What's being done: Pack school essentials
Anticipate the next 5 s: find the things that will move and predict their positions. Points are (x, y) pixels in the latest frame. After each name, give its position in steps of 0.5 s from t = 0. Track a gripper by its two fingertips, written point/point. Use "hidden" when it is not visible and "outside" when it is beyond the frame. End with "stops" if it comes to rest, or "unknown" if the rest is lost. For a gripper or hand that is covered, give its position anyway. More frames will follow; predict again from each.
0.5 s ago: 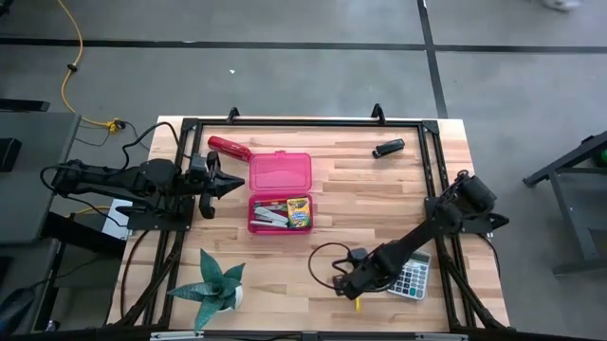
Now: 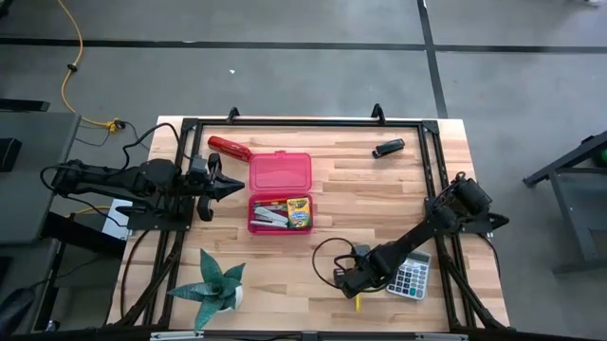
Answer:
yellow pencil: (357, 290) (345, 256) (334, 223) (324, 208) (314, 194) (293, 197) (283, 200) stops
robot's left gripper: (244, 186)/(244, 186) (244, 183)/(244, 183) (244, 177)/(244, 177) (245, 176)/(245, 176) stops
robot's right gripper: (354, 283)/(361, 282) (355, 265)/(356, 265) (331, 218)/(331, 218) (313, 188)/(313, 188) (313, 186)/(313, 186) (288, 192)/(288, 192) (275, 196)/(275, 196) (282, 197)/(281, 194) (293, 201)/(292, 190) (325, 193)/(327, 184) (335, 177)/(335, 168)

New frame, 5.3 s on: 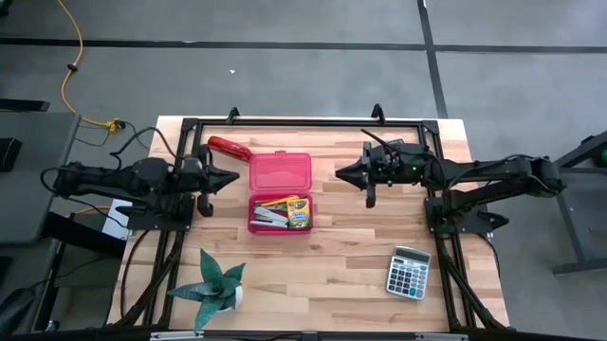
robot's left gripper: (241, 176)/(241, 176) (222, 176)/(222, 176) (237, 189)/(237, 189) stops
robot's right gripper: (335, 174)/(335, 172) (335, 176)/(335, 176) (335, 176)/(335, 176) (339, 180)/(339, 180) (372, 186)/(372, 186) (376, 192)/(376, 192) stops

